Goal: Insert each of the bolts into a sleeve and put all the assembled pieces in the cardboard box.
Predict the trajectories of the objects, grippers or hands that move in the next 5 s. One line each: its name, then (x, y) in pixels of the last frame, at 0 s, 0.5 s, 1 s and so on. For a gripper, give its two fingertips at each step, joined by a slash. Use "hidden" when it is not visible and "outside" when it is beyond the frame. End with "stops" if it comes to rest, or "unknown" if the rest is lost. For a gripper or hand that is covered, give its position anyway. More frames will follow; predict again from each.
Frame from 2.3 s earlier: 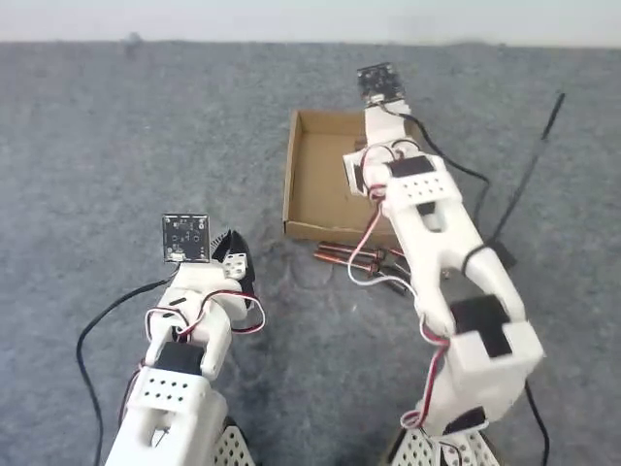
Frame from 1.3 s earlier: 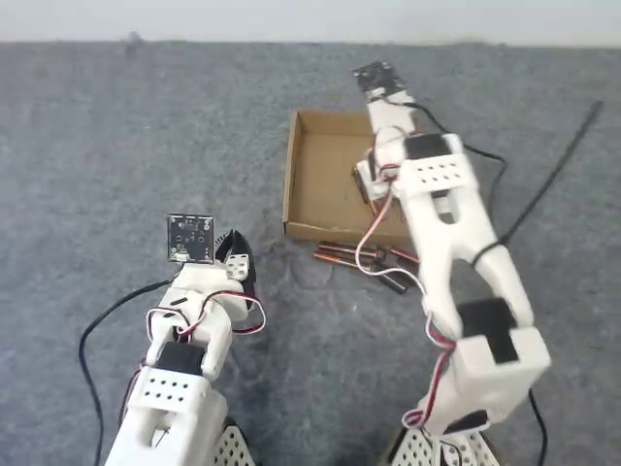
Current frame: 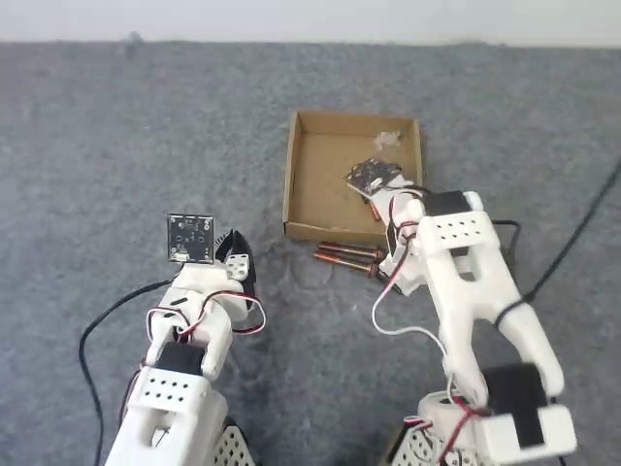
left gripper: (231, 230)/(235, 230) (231, 230)/(235, 230) (231, 230)/(235, 230) (231, 230)/(235, 230) (231, 230)/(235, 230) (231, 230)/(235, 230) (241, 228)/(246, 228) (324, 240)/(328, 246) (390, 250)/(393, 264) (411, 245)/(413, 266) (426, 247)/(427, 267)
right gripper: (399, 268)/(423, 252) (400, 271)/(421, 256) (401, 274)/(419, 260) (402, 278)/(416, 264) (404, 275)/(417, 262) (445, 280)/(463, 275) (499, 291)/(516, 293) (510, 294)/(528, 298) stops

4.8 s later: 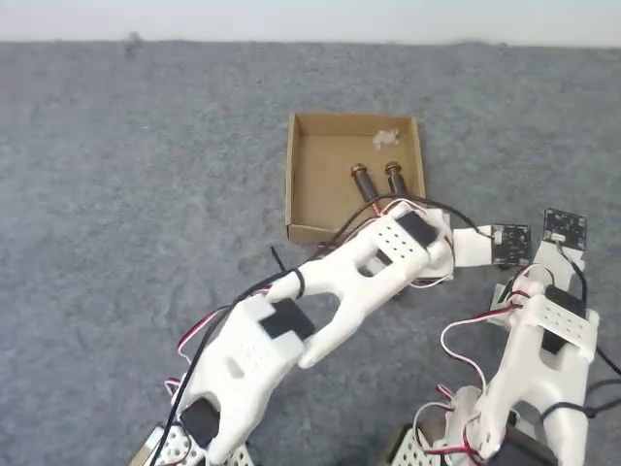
copper bolt: hidden hidden hidden hidden hidden hidden (270, 199) hidden (194, 225) stops
black sleeve: hidden hidden hidden hidden hidden hidden hidden hidden hidden (458, 196) (396, 171)
left gripper: (422, 246)/(423, 267) (432, 249)/(432, 267) (436, 252)/(436, 262) (429, 223)/(433, 231) (400, 188)/(407, 194) (349, 165)/(356, 170) (287, 170)/(296, 173) (217, 194)/(226, 195) (190, 214)/(200, 214) stops
right gripper: (510, 294)/(528, 298) (510, 294)/(528, 298) (511, 294)/(529, 298) (511, 294)/(528, 298) (511, 293)/(529, 297) (511, 292)/(529, 296) (508, 289)/(526, 293) (501, 279)/(518, 282) (484, 250)/(502, 254) (448, 197)/(468, 199) (386, 172)/(407, 171)

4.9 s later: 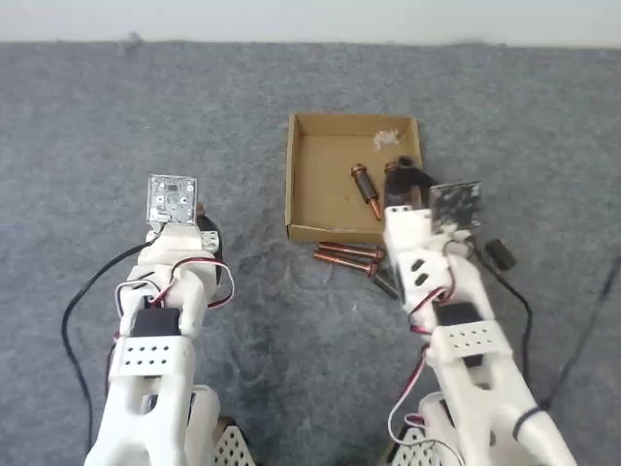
copper bolt: (197, 225) (197, 225) (197, 225) (197, 223) (197, 223) (197, 223) (243, 226) (254, 192) (324, 201) (332, 205) (339, 198)
black sleeve: (405, 170) (364, 178) (335, 191) (317, 210) (331, 229) (338, 235) (341, 239) (341, 243) (341, 243) hidden hidden
left gripper: (193, 214)/(203, 214) (193, 214)/(203, 214) (193, 214)/(203, 214) (193, 211)/(203, 211) (193, 211)/(203, 211) (193, 211)/(203, 211) (240, 214)/(249, 215) (246, 179)/(259, 181) (317, 189)/(330, 193) (325, 194)/(338, 197) (332, 186)/(345, 191)
right gripper: (394, 170)/(415, 170) (353, 179)/(375, 175) (325, 194)/(345, 188) (308, 213)/(328, 205) (320, 230)/(342, 224) (327, 236)/(348, 229) (330, 240)/(351, 234) stops

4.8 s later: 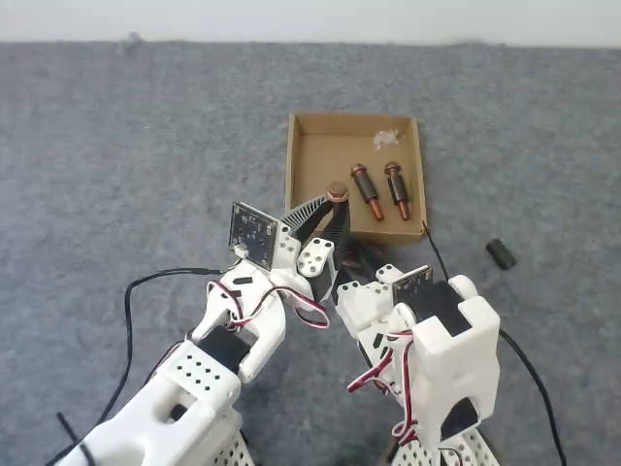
copper bolt: (337, 207) (343, 184) (344, 189) (338, 197) (337, 200) (339, 206) (339, 219) (338, 232) (343, 241) stops
left gripper: (330, 196)/(343, 200) (336, 172)/(350, 177) (338, 177)/(350, 181) (331, 187)/(344, 190) (331, 189)/(343, 192) (334, 194)/(346, 198) (333, 207)/(345, 211) (331, 221)/(343, 225) (332, 218)/(367, 240) (310, 193)/(358, 206) (267, 193)/(283, 195)

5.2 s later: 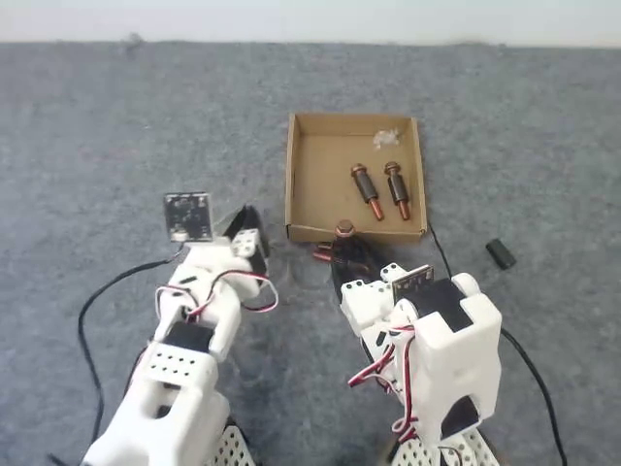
copper bolt: (343, 243) (343, 243) (345, 240) (345, 240) (345, 240) (344, 239) (346, 234) (356, 234) (363, 244) (353, 210) (346, 184)
black sleeve: (343, 243) (343, 243) (345, 239) (345, 239) (345, 239) (344, 238) (346, 232) (355, 231) (360, 237) hidden hidden
left gripper: (245, 205)/(251, 205) (231, 220)/(236, 220) (224, 223)/(229, 223) (223, 234)/(228, 234) (223, 242)/(229, 242) (219, 252)/(224, 252) (216, 257)/(221, 257) stops
right gripper: (334, 244)/(355, 238) (334, 244)/(355, 238) (336, 239)/(357, 234) (336, 239)/(357, 234) (335, 239)/(356, 234) (335, 238)/(356, 233) (336, 233)/(358, 227) (344, 234)/(366, 227) (350, 242)/(371, 234) (342, 208)/(361, 200) (336, 181)/(355, 173)

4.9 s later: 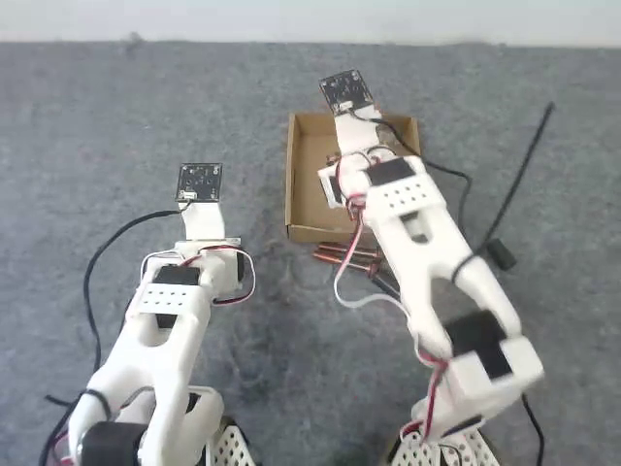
copper bolt: (345, 183) (348, 187) (351, 192) stops
right gripper: (335, 181)/(353, 173) (343, 181)/(365, 172) (352, 182)/(376, 172) (381, 195)/(407, 184) (440, 227)/(465, 214) (489, 254)/(512, 239) (493, 262)/(515, 246) (493, 259)/(509, 249) (484, 264)/(501, 255) (475, 270)/(492, 261) (470, 273)/(487, 265)

